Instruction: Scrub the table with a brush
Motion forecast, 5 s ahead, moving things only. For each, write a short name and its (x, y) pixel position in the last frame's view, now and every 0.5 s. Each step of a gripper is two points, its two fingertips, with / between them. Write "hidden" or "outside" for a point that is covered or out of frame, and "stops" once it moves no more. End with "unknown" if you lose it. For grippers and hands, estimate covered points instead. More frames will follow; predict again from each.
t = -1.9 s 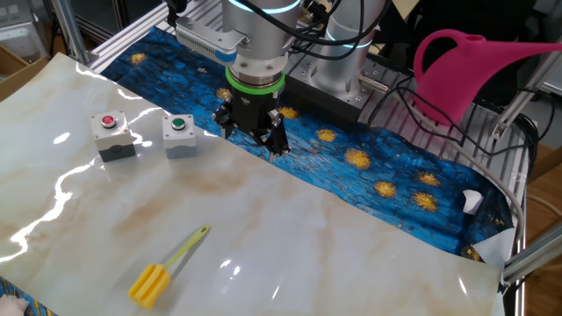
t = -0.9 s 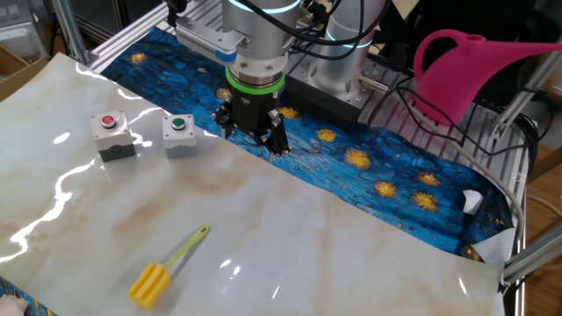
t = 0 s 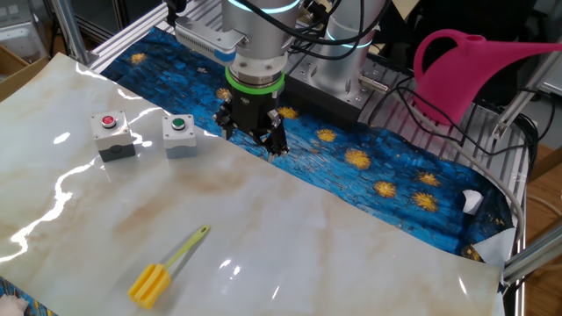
gripper: (270, 159)/(230, 137) (262, 158)/(239, 145) (252, 155)/(248, 152) (250, 153)/(250, 153) stops

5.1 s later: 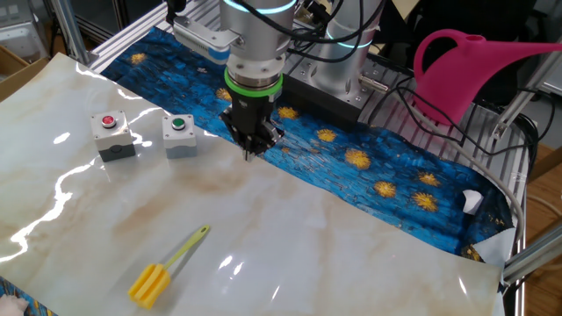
gripper: (249, 161)/(249, 161) (243, 178)/(243, 178) (231, 193)/(231, 193) (216, 207)/(216, 207) (207, 213)/(207, 213) (207, 212)/(207, 212) (207, 214)/(207, 214) (208, 211)/(208, 211) (208, 212)/(208, 212) (208, 218)/(202, 214) (202, 236)/(187, 226)

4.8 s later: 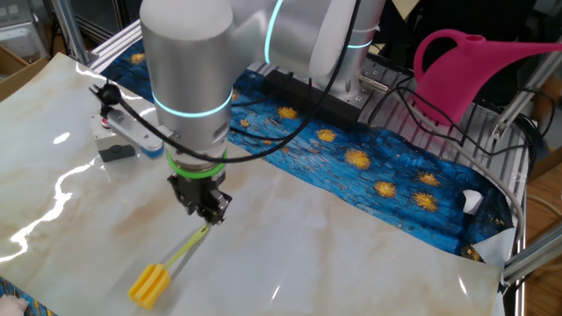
yellow sponge brush: (166, 269) (166, 269) (166, 269) (166, 269) (166, 269) (166, 269) (166, 269) (165, 269) (164, 269) (170, 250) (172, 236)
gripper: (206, 224)/(196, 216) (200, 241)/(185, 230) (186, 247)/(179, 241) (186, 257)/(171, 246) (182, 263)/(167, 252) (179, 268)/(164, 257) (177, 267)/(167, 259) (173, 264)/(171, 263) (173, 263)/(171, 261) (179, 245)/(176, 243) (180, 230)/(178, 229)

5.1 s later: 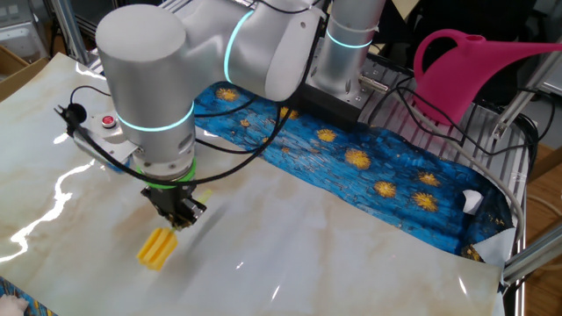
yellow sponge brush: (172, 233) (173, 235) (173, 238) (174, 240) (176, 242) (181, 245) (187, 248) (197, 251) (209, 255) (220, 258) (231, 259)
gripper: (180, 228)/(178, 227) (179, 230)/(177, 228) (181, 232)/(178, 231) (181, 235)/(179, 234) (183, 237)/(181, 235) (188, 239)/(185, 237) (195, 243)/(192, 242) (204, 246)/(202, 245) (216, 249)/(214, 248) (228, 251)/(226, 250) (240, 254)/(238, 253)

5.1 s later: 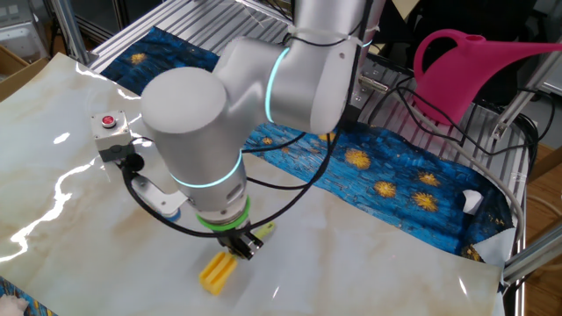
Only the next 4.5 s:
yellow sponge brush: (234, 260) (241, 261) (242, 262) (236, 258) (220, 248) (207, 234) (202, 237) stops
gripper: (243, 255)/(240, 253) (251, 257)/(249, 255) (251, 258)/(249, 256) (245, 254)/(243, 252) (227, 243)/(225, 241) (214, 230)/(211, 228) (210, 229)/(208, 227) (213, 230)/(206, 225) (220, 232)/(199, 217) (225, 231)/(189, 202)

